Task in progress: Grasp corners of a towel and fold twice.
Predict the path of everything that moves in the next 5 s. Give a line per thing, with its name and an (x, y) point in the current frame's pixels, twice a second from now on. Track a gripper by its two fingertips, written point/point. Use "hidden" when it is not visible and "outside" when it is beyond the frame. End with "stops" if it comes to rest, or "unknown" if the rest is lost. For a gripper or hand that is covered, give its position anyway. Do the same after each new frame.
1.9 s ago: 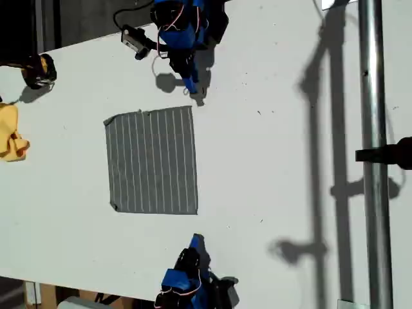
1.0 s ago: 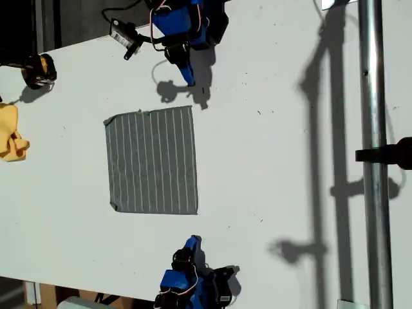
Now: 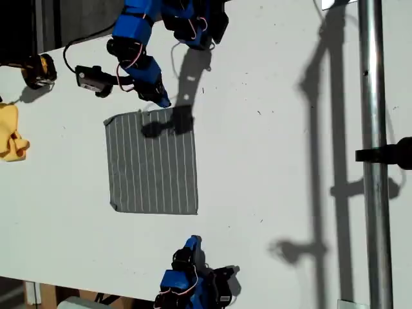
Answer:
robot's left gripper: (196, 234)/(196, 234) (196, 234)/(196, 234) (196, 234)/(196, 234) (196, 234)/(196, 234) (196, 234)/(196, 234) (196, 234)/(196, 234) (190, 235)/(190, 235) (180, 226)/(180, 226) (174, 209)/(174, 209) (175, 209)/(168, 225) (179, 208)/(171, 224)
robot's right gripper: (164, 100)/(164, 100) (162, 108)/(164, 130) (170, 100)/(171, 121) (177, 102)/(177, 121) (183, 102)/(183, 118) (183, 106)/(183, 106) (184, 108)/(184, 108) stops

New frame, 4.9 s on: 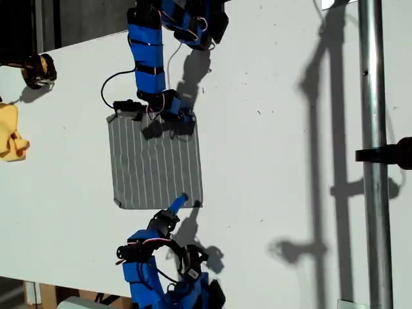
robot's left gripper: (179, 209)/(170, 225) (185, 205)/(177, 221) (190, 199)/(183, 215) (194, 199)/(188, 211) (195, 202)/(193, 207) (196, 199)/(196, 199) (196, 199)/(191, 208) (194, 202)/(184, 217) (202, 203)/(191, 217) (198, 200)/(188, 214) (196, 199)/(190, 208)

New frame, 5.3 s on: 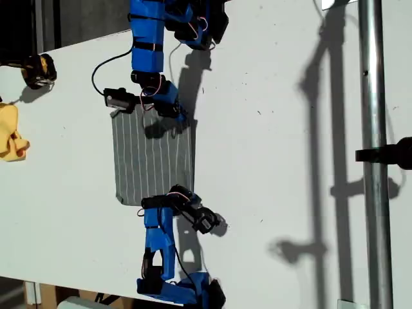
grey striped towel: (153, 154) (160, 152) (168, 150) (164, 150) (153, 151) (144, 150) (145, 150) (150, 150) stops
robot's left gripper: (195, 198)/(195, 199) (199, 196)/(199, 196) (214, 199)/(214, 199) (180, 192)/(180, 193) (150, 191)/(150, 191) (138, 192)/(138, 192) (150, 194)/(150, 195) (162, 197)/(162, 198) (159, 204)/(153, 218) (150, 221)/(146, 232) (168, 235)/(168, 235)
robot's right gripper: (182, 107)/(182, 108) (184, 106)/(184, 106) (202, 103)/(202, 104) (166, 100)/(166, 100) (130, 99)/(130, 99) (112, 103)/(112, 103) (137, 99)/(137, 99) (160, 94)/(160, 94) (155, 86)/(156, 105) (139, 61)/(136, 74) (170, 75)/(169, 75)

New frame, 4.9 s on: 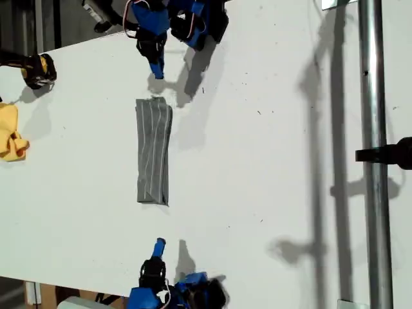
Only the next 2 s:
robot's left gripper: (162, 235)/(162, 235) (178, 230)/(178, 230) (205, 234)/(205, 235) (246, 267)/(246, 267) (216, 239)/(216, 239)
robot's right gripper: (161, 73)/(160, 74) (182, 77)/(181, 78) (194, 79)/(190, 87) stops

